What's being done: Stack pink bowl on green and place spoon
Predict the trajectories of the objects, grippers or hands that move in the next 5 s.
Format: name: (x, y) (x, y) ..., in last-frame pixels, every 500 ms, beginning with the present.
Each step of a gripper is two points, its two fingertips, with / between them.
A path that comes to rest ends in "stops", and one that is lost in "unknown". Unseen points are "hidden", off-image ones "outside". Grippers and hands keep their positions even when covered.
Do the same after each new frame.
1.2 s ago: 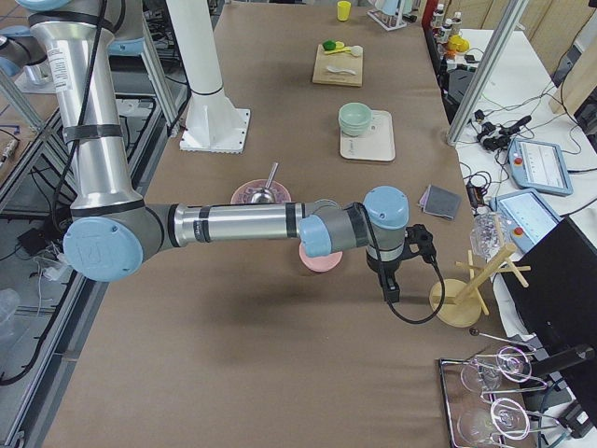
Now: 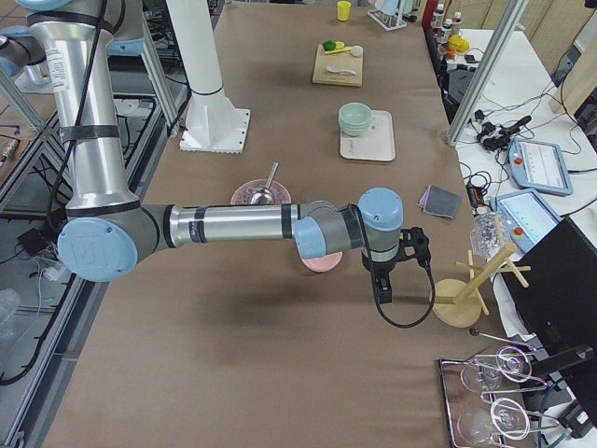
small pink bowl: (320, 254) (320, 254) (320, 254) (320, 254) (320, 254) (327, 242) (353, 201) (376, 161) (364, 140) (352, 119) (345, 105)
right gripper: (385, 302)/(383, 299) (376, 295)/(375, 291) (368, 288)/(366, 284) (356, 282)/(355, 277) (342, 279)/(341, 274) (335, 269)/(335, 263) (355, 225)/(355, 220) (372, 183)/(373, 179) (360, 158)/(361, 155) (347, 134)/(348, 131) (339, 117)/(340, 114)
left gripper: outside outside (344, 9)/(344, 7) (345, 15)/(345, 13) (346, 21)/(346, 18) (345, 28)/(345, 26) (344, 46)/(344, 44) (343, 64)/(343, 61) (344, 67)/(344, 64) (345, 70)/(345, 68) (346, 72)/(346, 71)

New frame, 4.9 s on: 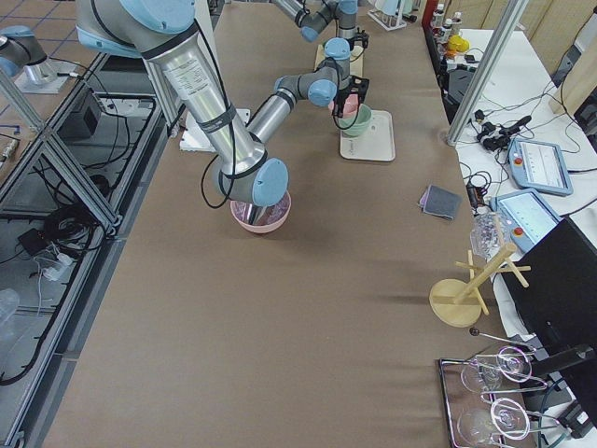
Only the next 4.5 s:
small pink bowl: (343, 104) (351, 109) (355, 112) stops
right gripper: (338, 117)/(339, 114) (343, 119)/(345, 116) (349, 126)/(351, 122) (356, 141)/(357, 137) (363, 158)/(364, 154) (370, 179)/(371, 175) (382, 220)/(381, 216) (395, 268)/(392, 265) (407, 306)/(402, 302) (409, 305)/(406, 301)
left gripper: (345, 72)/(345, 70) (350, 74)/(350, 72) (354, 79)/(354, 77) (358, 90)/(358, 88) (360, 91)/(360, 89) (359, 75)/(359, 73) outside outside outside outside

